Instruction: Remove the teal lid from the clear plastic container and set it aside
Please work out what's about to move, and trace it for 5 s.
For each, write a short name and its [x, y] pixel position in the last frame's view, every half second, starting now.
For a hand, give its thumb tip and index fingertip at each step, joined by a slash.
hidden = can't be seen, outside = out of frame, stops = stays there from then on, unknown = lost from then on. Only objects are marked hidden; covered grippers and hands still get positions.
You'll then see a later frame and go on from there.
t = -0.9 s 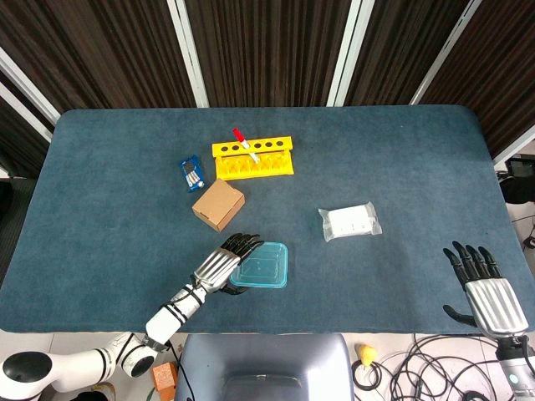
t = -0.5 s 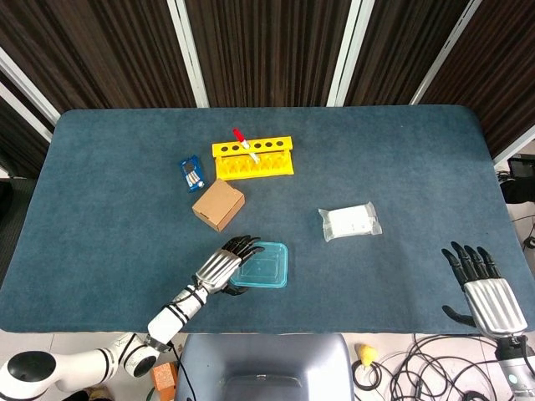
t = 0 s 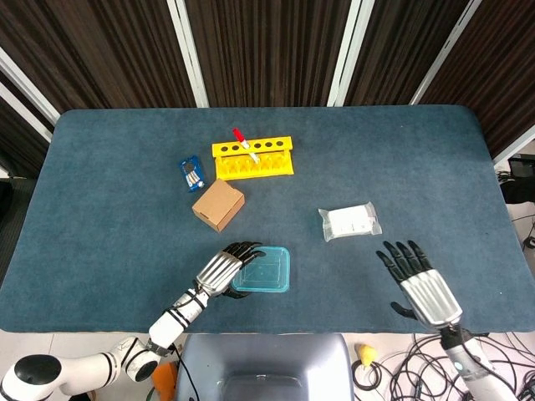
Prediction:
teal plastic lid: [262, 269] [260, 273] [259, 273] [257, 273] [257, 273] [256, 273] [255, 272] [252, 277] [252, 277] [253, 273] [271, 264]
clear plastic container: [262, 270] [260, 274] [259, 274] [257, 274] [257, 274] [256, 274] [255, 274] [252, 279] [252, 279] [251, 273] [245, 264]
left robot hand: [249, 293]/[266, 254] [249, 297]/[265, 258] [247, 298]/[263, 259] [246, 298]/[262, 260] [246, 298]/[262, 260] [245, 298]/[261, 260] [244, 297]/[259, 259] [242, 302]/[258, 263] [242, 302]/[256, 262] [233, 293]/[250, 244] [219, 276]/[231, 231]
right robot hand: [391, 303]/[376, 251] [317, 295]/[306, 271] [285, 299]/[278, 281] [279, 300]/[273, 280] [277, 299]/[271, 279] [276, 297]/[271, 276] [273, 293]/[268, 272] [269, 297]/[259, 273] [268, 301]/[258, 281] [271, 300]/[264, 281] [286, 292]/[280, 271]

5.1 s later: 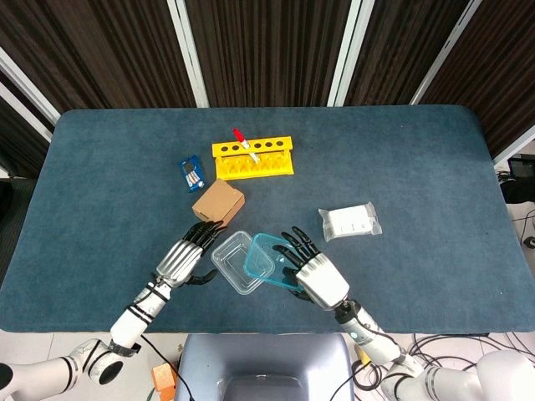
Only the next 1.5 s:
teal plastic lid: [275, 261] [332, 244] [333, 270] [332, 273]
left robot hand: [216, 272]/[227, 228] [195, 267]/[203, 221] [182, 273]/[192, 229] [130, 292]/[141, 246]
right robot hand: [289, 290]/[283, 269] [342, 270]/[338, 251] [347, 293]/[325, 249] [400, 312]/[383, 258]

